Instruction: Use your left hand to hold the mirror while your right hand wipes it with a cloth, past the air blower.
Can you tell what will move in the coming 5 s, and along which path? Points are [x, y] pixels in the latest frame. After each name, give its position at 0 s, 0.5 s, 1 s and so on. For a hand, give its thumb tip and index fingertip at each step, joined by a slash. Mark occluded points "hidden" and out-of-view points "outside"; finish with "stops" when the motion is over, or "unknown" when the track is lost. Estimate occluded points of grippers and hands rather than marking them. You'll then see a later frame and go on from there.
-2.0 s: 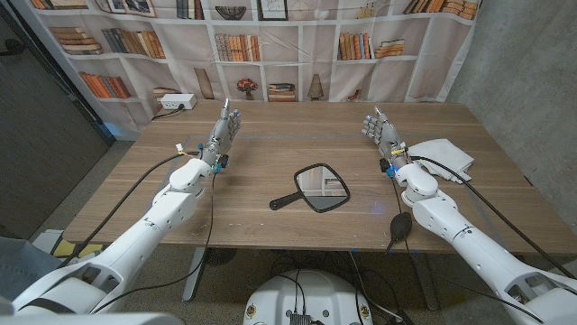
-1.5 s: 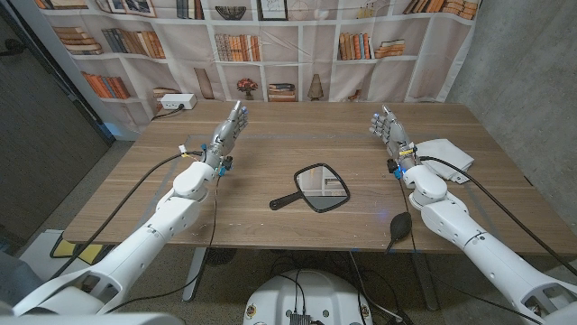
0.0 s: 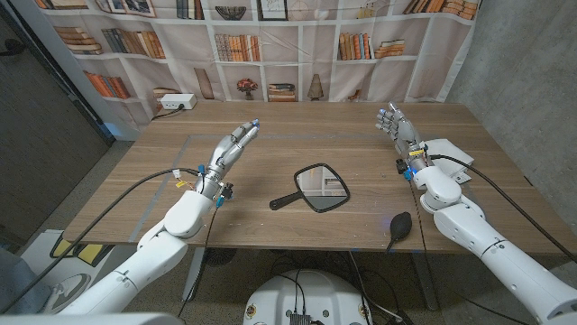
left robot hand: [258, 127]/[256, 121] [260, 143]/[260, 132] [267, 159]/[265, 144] [279, 175]/[275, 154] [288, 185]/[286, 161] [291, 192]/[290, 168] [296, 198]/[296, 177] [300, 204]/[300, 185] [303, 209]/[304, 190] [305, 212]/[307, 194] [306, 213]/[308, 195]
right robot hand: [390, 103]/[380, 111] [386, 104]/[377, 112] [383, 105]/[375, 112] [380, 106]/[372, 113] [380, 109]/[372, 117] [380, 110]/[371, 117] [380, 110]/[372, 118] [386, 113]/[377, 119] [389, 112]/[379, 119] stops

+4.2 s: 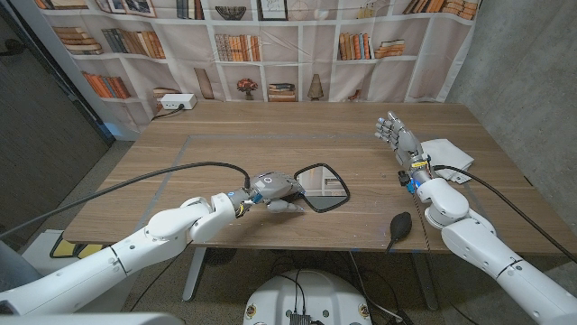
right robot hand: [390, 112]/[380, 119] [391, 112]/[381, 120] [394, 114]/[390, 120] [397, 116]/[402, 119] [406, 114]/[417, 115] [413, 113]/[427, 111] [416, 115]/[432, 113] [418, 124]/[435, 120] [418, 133]/[436, 127] [417, 144]/[435, 135] [418, 154]/[434, 142]

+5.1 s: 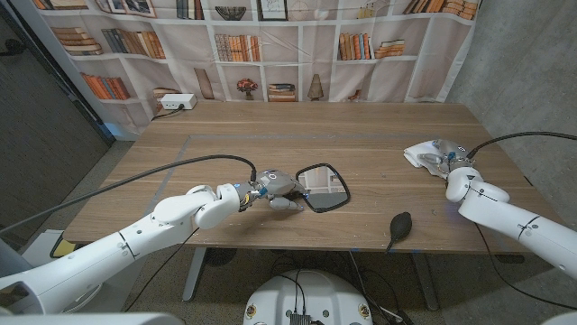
white cloth: [438, 160] [437, 160] [435, 162] [431, 162] [426, 154] [414, 144] [396, 138] [387, 138] [381, 138] [371, 138] [357, 144]
right robot hand: [418, 156]/[434, 144] [419, 160]/[433, 148] [426, 159]/[434, 149] [425, 160]/[429, 149] [424, 153]/[426, 141] [412, 140]/[414, 127] [394, 135]/[397, 122] [385, 135]/[387, 121] [379, 133]/[380, 120] [369, 134]/[369, 121] [354, 140]/[352, 127]

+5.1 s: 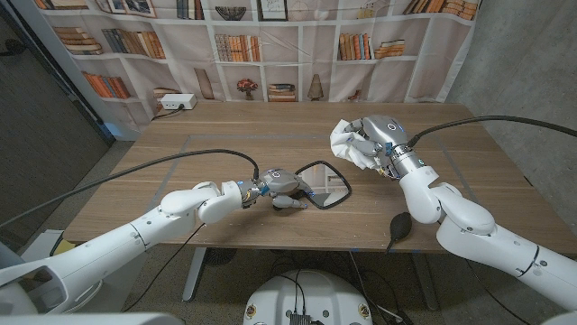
white cloth: [354, 145] [342, 154] [335, 169] [329, 184] [334, 187] [331, 183] [325, 178] [322, 175] [329, 179] [336, 183] [341, 185]
right robot hand: [351, 142]/[348, 128] [339, 151]/[334, 137] [333, 166]/[327, 153] [326, 181]/[320, 169] [325, 185]/[319, 173] [324, 181]/[316, 171] [317, 174]/[311, 164] [318, 170]/[311, 160] [324, 174]/[316, 165] [327, 180]/[319, 170] [329, 184]/[321, 173]

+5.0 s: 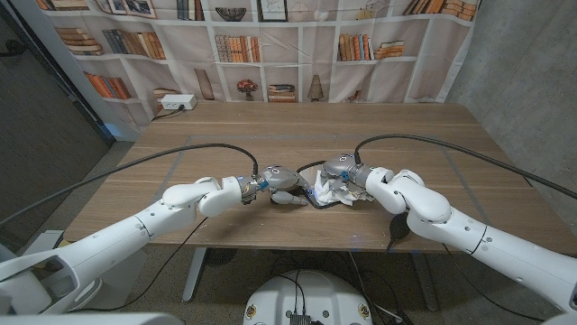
white cloth: [341, 185] [325, 178] [321, 174] [328, 172] [336, 179] [341, 185] [340, 183] [337, 176] [333, 173] [335, 173] [341, 176]
right robot hand: [329, 184]/[321, 173] [320, 174]/[312, 165] [316, 168]/[307, 159] [323, 167]/[315, 157] [327, 175]/[319, 165] [330, 183]/[322, 173] [330, 181]/[321, 170] [328, 174]/[320, 163] [326, 168]/[318, 159] [327, 168]/[319, 159] [332, 172]/[324, 163]

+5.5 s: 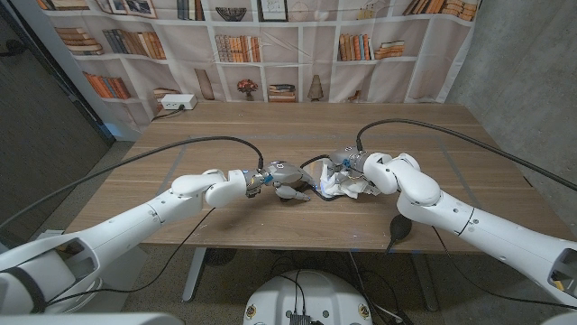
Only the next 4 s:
white cloth: [347, 179] [344, 178] [333, 174] [332, 169] [337, 166] [338, 172] [341, 177] stops
right robot hand: [336, 176]/[328, 166] [334, 175]/[326, 165] [326, 170]/[318, 163] [325, 163]/[317, 155] [327, 157]/[319, 149] [327, 167]/[320, 159] [329, 174]/[322, 165] stops

